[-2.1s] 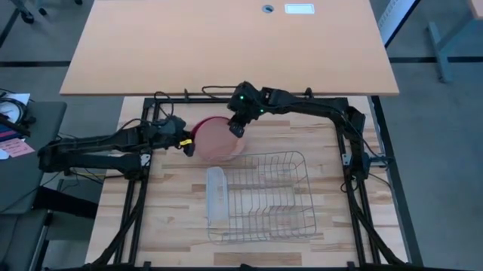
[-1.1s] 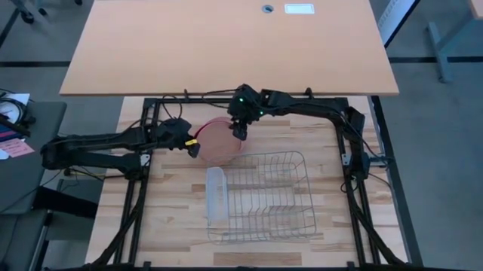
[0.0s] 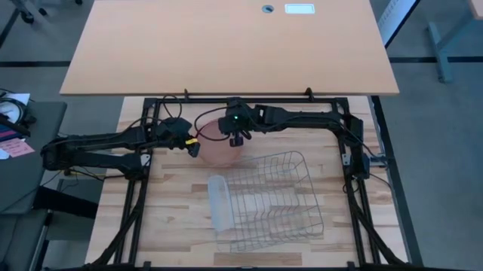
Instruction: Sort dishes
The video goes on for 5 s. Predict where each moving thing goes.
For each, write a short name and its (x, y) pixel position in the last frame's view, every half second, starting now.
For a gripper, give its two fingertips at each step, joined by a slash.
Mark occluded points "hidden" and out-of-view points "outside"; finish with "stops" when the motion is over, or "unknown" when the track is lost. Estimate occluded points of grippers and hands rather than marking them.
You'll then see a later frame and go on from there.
peach plate: (219, 146) (219, 141) (219, 140) (218, 140) (217, 137) (219, 134) (233, 125) (247, 117) (258, 131) (261, 140) (265, 162)
magenta plate: (217, 142) (217, 139) (217, 139) (217, 139) (217, 138) (217, 137) (216, 134) (214, 132) (219, 136) (218, 137) (213, 141)
robot's left gripper: (201, 142)/(202, 142) (201, 140)/(202, 141) (202, 140)/(202, 141) (202, 140)/(202, 140) (201, 139)/(202, 140) (200, 138)/(200, 138) (199, 135)/(200, 135) (201, 132)/(202, 132) (205, 136)/(206, 137) (199, 138)/(203, 141) (194, 139)/(198, 142)
robot's right gripper: (222, 118)/(222, 116) (221, 117)/(221, 113) (218, 117)/(218, 110) (217, 114)/(217, 110) (217, 112)/(217, 112) (218, 103)/(218, 103) (228, 89)/(228, 89) (258, 90)/(258, 90) (265, 101)/(265, 101) (269, 114)/(269, 114) (273, 139)/(273, 139)

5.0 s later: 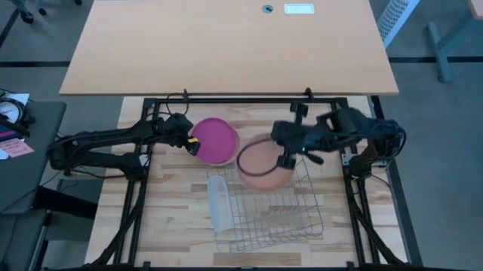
peach plate: (265, 162) (267, 179) (267, 183) (268, 178) (269, 176) (269, 173) (269, 173) (267, 173) (261, 175) (264, 182) (266, 180)
robot's left gripper: (194, 139)/(198, 142) (195, 134)/(200, 139) (201, 134)/(204, 141) (194, 167)/(193, 175) (202, 166)/(204, 175) (213, 167)/(215, 176) (221, 160)/(223, 169) (228, 155)/(231, 164) (224, 151)/(225, 161) (228, 185)/(225, 196) (244, 189)/(238, 199)
robot's right gripper: (273, 139)/(273, 139) (274, 157)/(274, 157) (278, 156)/(278, 156) (279, 150)/(279, 150) (278, 148)/(278, 148) (278, 146)/(278, 146) (278, 146)/(278, 146) (278, 149)/(278, 149) (281, 159)/(281, 159) (282, 161)/(282, 161) (281, 157)/(281, 157)

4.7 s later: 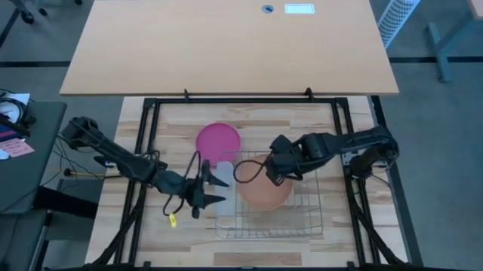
peach plate: (265, 182) (267, 178) (269, 171) (266, 168) (264, 164) (261, 156) (256, 157) (255, 175) (256, 185) (257, 191) (256, 192)
robot's left gripper: (233, 187)/(229, 199) (248, 186)/(242, 196) (250, 178)/(248, 184) (250, 181)/(250, 181) (250, 182)/(250, 182) (254, 176)/(254, 176) (251, 180)/(251, 181) (256, 202)/(256, 202) (260, 213)/(260, 213) (256, 215)/(256, 215) (255, 213)/(255, 214)
robot's right gripper: (281, 160)/(281, 160) (281, 153)/(281, 153) (278, 145)/(278, 145) (277, 145)/(278, 144) (273, 130)/(277, 117) (273, 146)/(270, 129) (282, 165)/(276, 149) (283, 170)/(278, 152) (280, 173)/(280, 155) (281, 178)/(282, 162) (280, 174)/(281, 157)

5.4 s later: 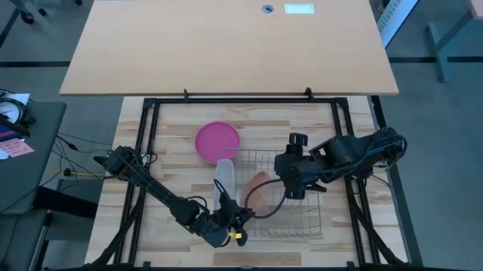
peach plate: (256, 192) (238, 195) (208, 198) (208, 198) (208, 198) (208, 198) (208, 198) (193, 194) (188, 189) (212, 177) (241, 174)
robot's left gripper: (255, 211)/(256, 214) (258, 216)/(259, 219) (254, 212)/(254, 215) (229, 200)/(230, 203) (208, 207)/(209, 211) (202, 221)/(203, 231) (202, 216)/(203, 227) (192, 214)/(192, 215) (189, 208)/(189, 208) (209, 198)/(209, 198) (242, 206)/(242, 206)
robot's right gripper: (280, 174)/(281, 157) (280, 174)/(281, 158) (281, 179)/(282, 162) (282, 189)/(282, 171) (278, 192)/(277, 174) (268, 189)/(268, 173) (267, 190)/(266, 173) (269, 190)/(268, 174) (273, 195)/(271, 179) (273, 182)/(277, 166) (297, 167)/(301, 150)

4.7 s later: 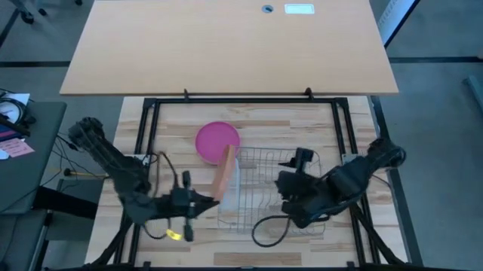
peach plate: (224, 172) (252, 175) (260, 169) (261, 176) (263, 182) (263, 187) (264, 190) stops
robot's left gripper: (226, 203)/(226, 203) (252, 201)/(252, 201) (257, 195)/(257, 195) (263, 203)/(263, 203) (264, 207)/(264, 207) (265, 210)/(265, 210) (267, 211)/(267, 211) (268, 204)/(268, 204) stops
robot's right gripper: (281, 175)/(285, 158) (304, 166)/(308, 150) (296, 169)/(302, 156) (291, 167)/(297, 155) stops

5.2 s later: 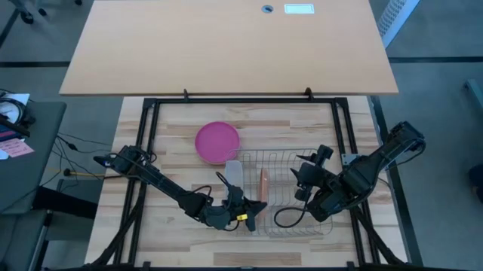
robot's left gripper: (267, 205)/(267, 205) (267, 206)/(267, 207) (267, 206)/(268, 208) (267, 206)/(268, 209) (268, 204)/(271, 210) (267, 200)/(270, 207) (237, 165)/(240, 174) (203, 143)/(206, 150) (204, 147)/(205, 158) (205, 150)/(204, 161) (205, 153)/(203, 161)
robot's right gripper: (291, 168)/(297, 155) (291, 168)/(297, 155) (291, 168)/(297, 155) (291, 168)/(297, 156) (291, 169)/(297, 157) (291, 169)/(297, 157) (291, 169)/(297, 157) (285, 164)/(290, 152) stops

